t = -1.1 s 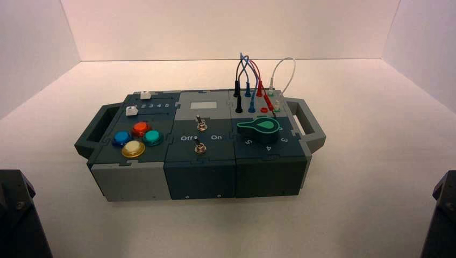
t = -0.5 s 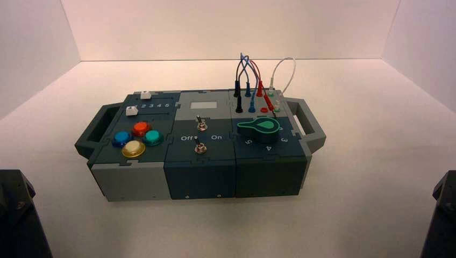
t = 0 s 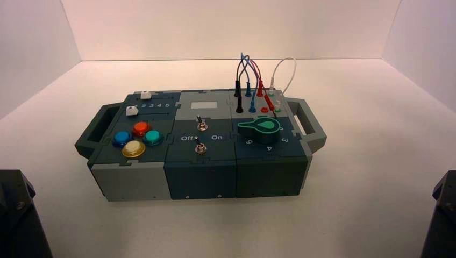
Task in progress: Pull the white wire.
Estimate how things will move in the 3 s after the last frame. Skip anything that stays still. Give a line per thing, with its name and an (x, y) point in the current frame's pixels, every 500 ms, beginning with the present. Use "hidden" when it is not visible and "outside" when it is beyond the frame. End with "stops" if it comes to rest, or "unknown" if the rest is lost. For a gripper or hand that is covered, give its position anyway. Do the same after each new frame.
white wire: (283, 80) (283, 80) (283, 80) (283, 80) (283, 80) (284, 76) (285, 70)
robot's left gripper: outside (145, 20) (157, 42) (163, 47) stops
robot's right gripper: outside (363, 23) (315, 61) (294, 79) (284, 94) (285, 87) (309, 73)

